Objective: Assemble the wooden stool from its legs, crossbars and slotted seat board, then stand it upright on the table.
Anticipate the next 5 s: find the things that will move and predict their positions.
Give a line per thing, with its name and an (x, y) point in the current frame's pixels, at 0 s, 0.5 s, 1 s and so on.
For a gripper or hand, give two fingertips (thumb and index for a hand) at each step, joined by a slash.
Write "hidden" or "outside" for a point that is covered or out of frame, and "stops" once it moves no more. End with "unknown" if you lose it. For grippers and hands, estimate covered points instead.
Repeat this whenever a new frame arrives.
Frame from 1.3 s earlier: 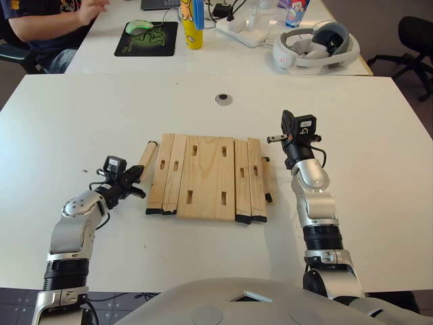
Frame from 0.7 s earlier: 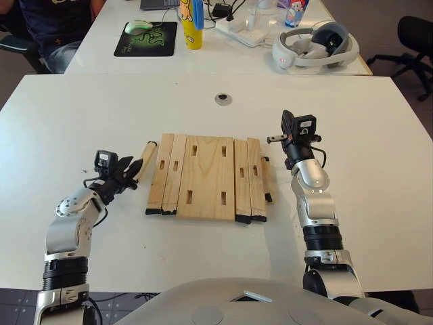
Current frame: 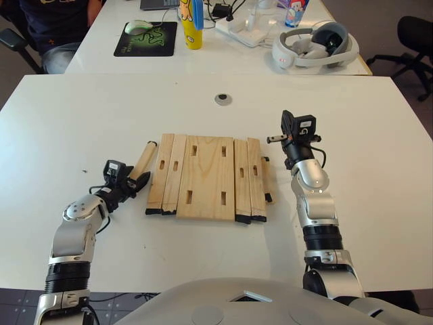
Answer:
short wooden crossbar: (142, 162) (163, 135) (184, 108) (202, 87) (210, 87) (218, 88) (223, 101) (250, 114) (260, 138) (258, 161) (269, 163)
slotted wooden leg: (242, 181) (242, 181) (242, 181) (242, 181) (242, 181) (242, 181) (242, 181) (242, 181) (241, 181) (244, 183) (255, 186)
slotted wooden leg: (256, 179) (256, 179) (256, 179) (256, 179) (256, 179) (256, 179) (256, 179) (256, 179) (256, 179) (259, 179) (267, 178)
short wooden crossbar: (267, 180) (267, 180) (267, 180) (267, 180) (267, 180) (267, 180) (267, 180) (267, 180) (267, 180) (270, 180) (278, 179)
left gripper: (134, 167)/(150, 172) (153, 142)/(168, 149) (172, 118)/(185, 126) (187, 99)/(200, 109) (187, 102)/(202, 113) (187, 104)/(205, 117) (183, 114)/(196, 122) (155, 122)/(161, 124) (134, 130)/(137, 130) (128, 136)/(131, 135) (124, 133)/(128, 132)
right gripper: (285, 110)/(290, 112) (263, 93)/(265, 101) (241, 76)/(241, 90) (224, 62)/(223, 79) (227, 61)/(230, 74) (231, 60)/(236, 69) (233, 84)/(242, 87) (257, 104)/(266, 104) (265, 127)/(273, 126) (263, 149)/(270, 146) (274, 150)/(281, 148)
hand of seated person on the left: outside outside outside (33, 42)/(24, 51) (42, 43)/(33, 50) (51, 45)/(43, 50) (56, 40)/(54, 49) (57, 36)/(62, 48) (52, 38)/(53, 50) (44, 41)/(37, 53) (36, 44)/(23, 54)

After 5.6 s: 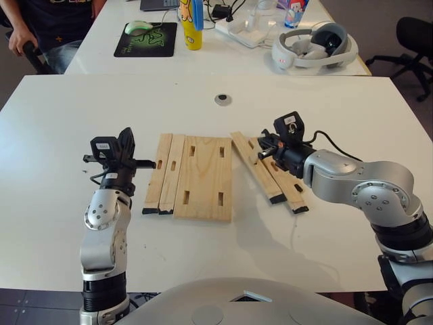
short wooden crossbar: (259, 148) (260, 145) (261, 143) (259, 142) (258, 143) (258, 143) (255, 141) (248, 133) (243, 118) (249, 99) (233, 60)
slotted wooden leg: (257, 167) (258, 164) (259, 162) (257, 161) (257, 162) (257, 162) (254, 162) (247, 153) (243, 142) (244, 126) (219, 94)
left gripper: (126, 129)/(130, 127) (126, 125)/(130, 124) (125, 124)/(129, 123) (120, 126)/(124, 125) (120, 126)/(124, 126) (123, 125)/(127, 125) (125, 123)/(129, 123) (127, 121)/(131, 121) (127, 120)/(131, 119) (128, 118)/(132, 118) (152, 106)/(156, 102)
right gripper: (258, 139)/(265, 134) (256, 128)/(265, 124) (271, 106)/(283, 102) (296, 120)/(312, 114) (271, 195)/(284, 184) (274, 201)/(287, 192) (263, 194)/(275, 188) (258, 183)/(270, 177) (254, 170)/(265, 163) (255, 155)/(266, 150) (243, 137)/(255, 128)
hand of seated person on the left: (37, 45)/(22, 55) (42, 41)/(32, 52) (47, 38)/(40, 48) (44, 38)/(38, 48) (46, 36)/(39, 46) (48, 36)/(41, 46) (51, 36)/(45, 45) (53, 36)/(47, 45) stops

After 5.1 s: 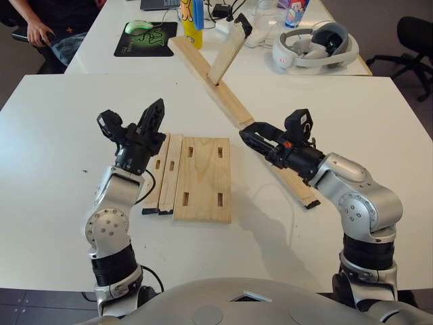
short wooden crossbar: (229, 51) (197, 69) (194, 75) (190, 81) (173, 112) (188, 158) (196, 173) (199, 178) (203, 184) (198, 184) (198, 182)
slotted wooden leg: (213, 87) (181, 104) (178, 104) (175, 104) (139, 121) (149, 155) (155, 166) (157, 169) (159, 173) (155, 173) (154, 169)
left gripper: (158, 104)/(162, 98) (149, 77)/(153, 68) (145, 78)/(149, 68) (141, 79)/(145, 68) (113, 96)/(118, 86) (123, 129)/(138, 122) (130, 144)/(149, 137) (134, 154)/(154, 145) (138, 163)/(159, 154) (135, 167)/(157, 159) (132, 124)/(157, 123)
right gripper: (239, 133)/(252, 124) (227, 150)/(239, 135) (226, 151)/(236, 134) (224, 152)/(234, 133) (257, 139)/(271, 124) (289, 114)/(303, 108) (292, 107)/(303, 104) (288, 104)/(296, 102) (283, 101)/(289, 101) (284, 103)/(289, 103) (285, 105)/(290, 105)
hand of seated person on the left: (53, 36)/(49, 45) (53, 36)/(49, 45) (53, 36)/(49, 45) (53, 36)/(49, 45) outside (120, 3)/(127, 0) (121, 3)/(128, 0) stops

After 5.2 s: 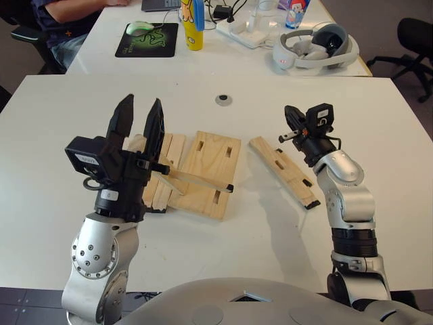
slotted wooden leg: (154, 173) (154, 173) (151, 172) (149, 171) (150, 166) (152, 162) (152, 161) (149, 159) (153, 103) (158, 32) hidden
left gripper: (131, 94)/(158, 98) outside outside (133, 202)/(151, 213) (122, 198)/(141, 207) (111, 182)/(131, 191) (114, 175)/(132, 182) (124, 176)/(138, 183) (127, 124)/(138, 125) (129, 59)/(136, 54) (122, 19)/(138, 14)
right gripper: (285, 106)/(290, 106) (287, 108)/(292, 108) (291, 106)/(296, 107) (295, 105)/(300, 106) (296, 105)/(301, 105) (294, 106)/(300, 106) (292, 106)/(298, 107) (291, 107)/(296, 107) (282, 73)/(284, 78) (271, 31)/(270, 41) (260, 8)/(259, 15)
hand of seated person on the left: (124, 3)/(131, 0) (108, 1)/(118, 0) (109, 1)/(118, 0) (110, 1)/(119, 0) (110, 1)/(119, 0) (110, 1)/(119, 0) (110, 1)/(119, 0) (110, 1)/(118, 0) (109, 1)/(118, 0) (108, 1)/(117, 0) outside

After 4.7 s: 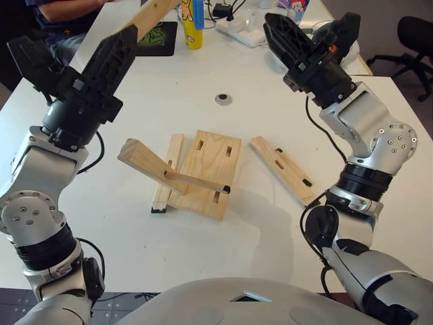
slotted wooden leg: (160, 4) hidden (200, 1) (204, 1) (207, 1) (258, 28) (284, 87) (256, 154) (253, 169) (260, 175) (261, 173)
left gripper: (130, 33)/(135, 25) (117, 9)/(139, 7) (149, 0)/(168, 11) (170, 0)/(180, 22) (175, 0)/(179, 29) (131, 0)/(140, 18) (104, 8)/(113, 23) (120, 16)/(123, 41) (132, 7)/(134, 34) (138, 13)/(137, 39) (142, 27)/(140, 52)
right gripper: (267, 14)/(265, 26) (256, 4)/(255, 7) (250, 0)/(249, 0) (257, 0)/(255, 0) (262, 0)/(260, 0) (269, 41)/(279, 32) (264, 109)/(281, 92) (240, 171)/(256, 154) (238, 183)/(250, 166) (245, 187)/(253, 168) (246, 186)/(253, 168)
hand of seated person on the left: (108, 1)/(117, 0) outside (108, 1)/(117, 0) (108, 1)/(117, 0) (108, 1)/(117, 0) outside outside outside outside (116, 6)/(123, 12) (116, 7)/(123, 14)

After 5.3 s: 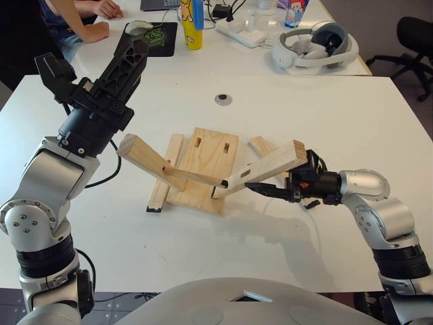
short wooden crossbar: (196, 177) (198, 173) (200, 172) (200, 171) (201, 170) (201, 169) (200, 171) (199, 170) (198, 168) stops
slotted wooden leg: (259, 171) (258, 168) (256, 166) (254, 164) (252, 161) (251, 158) (250, 162) (246, 161) (241, 157) (237, 154) (239, 152)
slotted wooden seat board: (204, 170) (205, 167) (205, 167) (205, 166) (205, 165) (204, 165) (204, 165) (202, 164) stops
left gripper: (146, 37)/(143, 60) (149, 45)/(145, 66) (152, 56)/(150, 72) (150, 58)/(149, 73) (147, 58)/(147, 73) (143, 58)/(145, 73) (139, 63)/(142, 80) (136, 67)/(140, 85) (134, 67)/(138, 85) (136, 65)/(141, 82) (141, 61)/(146, 77)
right gripper: (244, 184)/(251, 166) (243, 182)/(250, 163) (241, 181)/(247, 161) (240, 179)/(245, 160) (239, 178)/(245, 159) (237, 176)/(244, 157) (236, 179)/(242, 160) (233, 178)/(239, 159) (230, 174)/(236, 156) (229, 171)/(234, 153) (232, 170)/(236, 152)
hand of seated person on the left: (116, 9)/(123, 16) (117, 9)/(124, 16) (119, 9)/(126, 16) (119, 7)/(126, 12) (118, 5)/(125, 7) (118, 3)/(125, 1) (122, 4)/(129, 7) (124, 5)/(131, 10) stops
hand of standing person: (103, 23)/(107, 26) (104, 23)/(108, 26) (105, 23)/(109, 26) (106, 23)/(110, 27) (106, 24)/(110, 27) (106, 24)/(110, 28) (107, 29)/(111, 32) (107, 33)/(111, 37) stops

